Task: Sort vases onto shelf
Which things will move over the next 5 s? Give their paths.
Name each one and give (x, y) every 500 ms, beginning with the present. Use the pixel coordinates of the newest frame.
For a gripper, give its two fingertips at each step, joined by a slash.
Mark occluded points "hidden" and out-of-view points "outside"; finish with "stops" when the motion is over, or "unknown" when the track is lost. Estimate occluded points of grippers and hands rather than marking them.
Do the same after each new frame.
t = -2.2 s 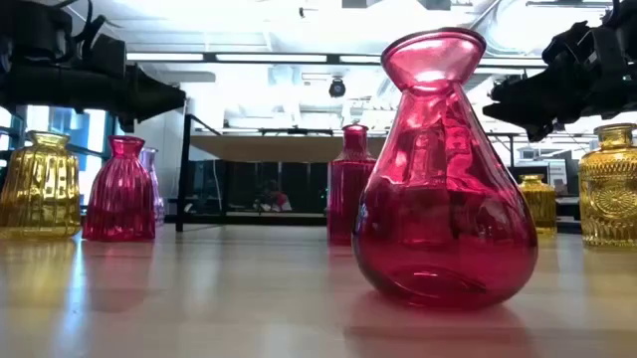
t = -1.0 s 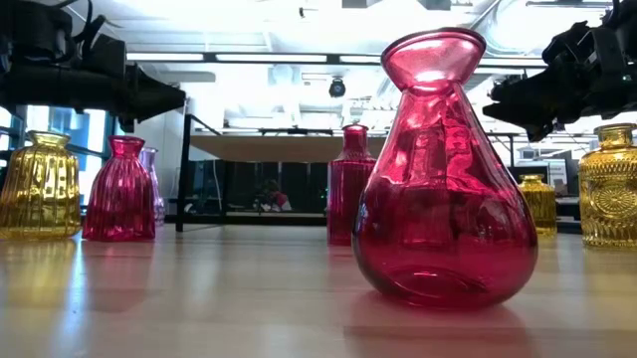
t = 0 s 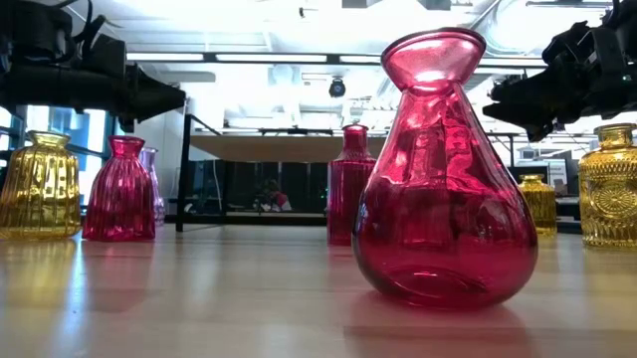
robot's left gripper: (186, 103)/(187, 97) (186, 103)/(187, 97) (186, 103)/(187, 97) (186, 102)/(187, 97) (183, 107)/(186, 100) (182, 108)/(185, 101) (182, 109)/(185, 103) (182, 115)/(185, 109) stops
robot's right gripper: (490, 100)/(483, 112) (490, 100)/(483, 112) (490, 100)/(483, 112) (489, 98)/(483, 114) (485, 63)/(486, 83) outside/(498, 7) (471, 21)/(484, 26) (480, 101)/(491, 102) (480, 125)/(491, 126) (488, 154)/(499, 155) (484, 158)/(496, 159)

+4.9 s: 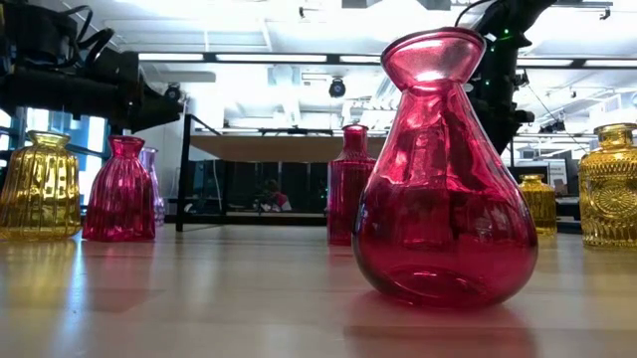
robot's right gripper: (483, 158)/(494, 159) (484, 158)/(495, 159) (483, 158)/(496, 159) (486, 158)/(499, 159) (489, 156)/(501, 155) (493, 145)/(507, 146) (489, 156)/(503, 157) (489, 168)/(502, 167) (493, 167)/(493, 167) (498, 167)/(498, 167) (491, 144)/(491, 144)

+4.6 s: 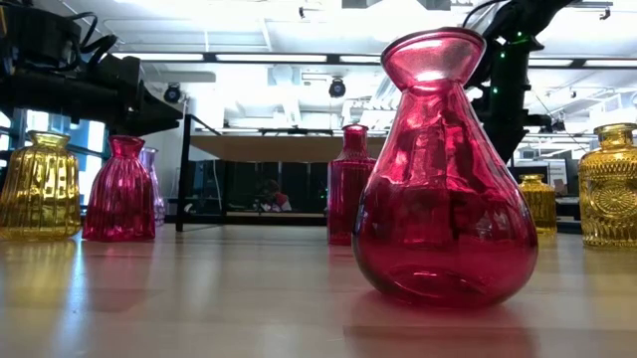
robot's right gripper: (500, 166)/(500, 166) (489, 142)/(489, 142) (492, 142)/(492, 142) (479, 111)/(479, 111) (458, 67)/(458, 67) (426, 60)/(426, 60) (402, 61)/(402, 61) (396, 61)/(396, 61) (390, 71)/(390, 71) (389, 72)/(389, 72) (395, 83)/(395, 83)

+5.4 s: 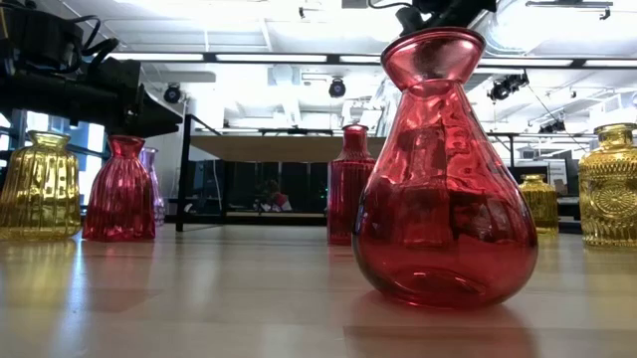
robot's left gripper: (180, 128)/(184, 122) (180, 128)/(184, 122) (180, 128)/(184, 122) (180, 129)/(184, 122) (180, 128)/(184, 122) (180, 128)/(184, 122) (180, 128)/(184, 122) (180, 128)/(184, 122) (180, 128)/(184, 122) (180, 127)/(184, 121) (187, 96)/(186, 85)
robot's right gripper: (396, 84)/(396, 84) (398, 81)/(398, 81) (397, 82)/(397, 82) (409, 75)/(409, 75) (396, 73)/(396, 73) (380, 97)/(380, 97) (385, 103)/(385, 103) (389, 110)/(389, 110) (389, 110)/(389, 110) (375, 92)/(375, 92) (363, 64)/(363, 64)

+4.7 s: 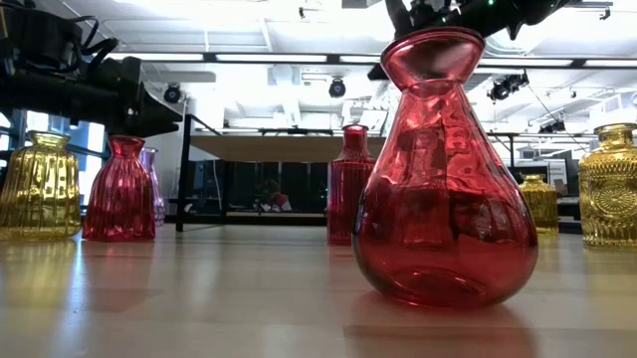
robot's left gripper: (180, 127)/(184, 120) (183, 58)/(178, 45) outside outside outside (226, 6)/outside (250, 6)/outside (256, 18)/(251, 4) stops
robot's right gripper: (368, 76)/(368, 76) (364, 64)/(364, 64) (364, 63)/(364, 63) (364, 63)/(364, 63) (359, 58)/(359, 58) (353, 32)/(355, 43) (378, 61)/(379, 79) (371, 97)/(372, 111) (359, 126)/(361, 137) (350, 132)/(353, 141) (350, 134)/(352, 142)

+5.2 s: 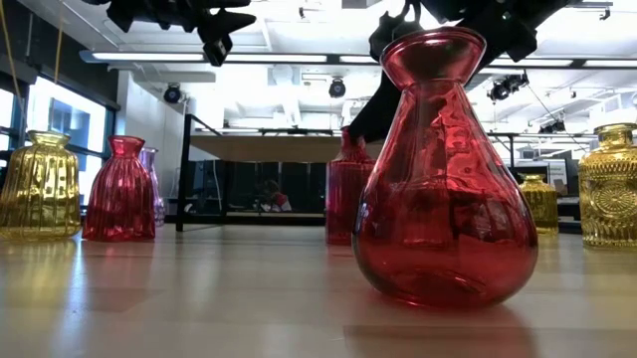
red ribbed cylindrical glass vase: (351, 192) (342, 192) (344, 192) (344, 192) (344, 192) (343, 192) (341, 187) (339, 179) (336, 171) (329, 118) (322, 76)
robot's right gripper: (350, 135)/(352, 141) (351, 136)/(352, 140) (354, 140)/(357, 146) (352, 135)/(355, 145) (339, 132)/(343, 145) (334, 129)/(340, 141) (336, 131)/(340, 139) (335, 132)/(339, 139) (335, 110)/(338, 119) (326, 55)/(330, 63) (327, 44)/(332, 51)

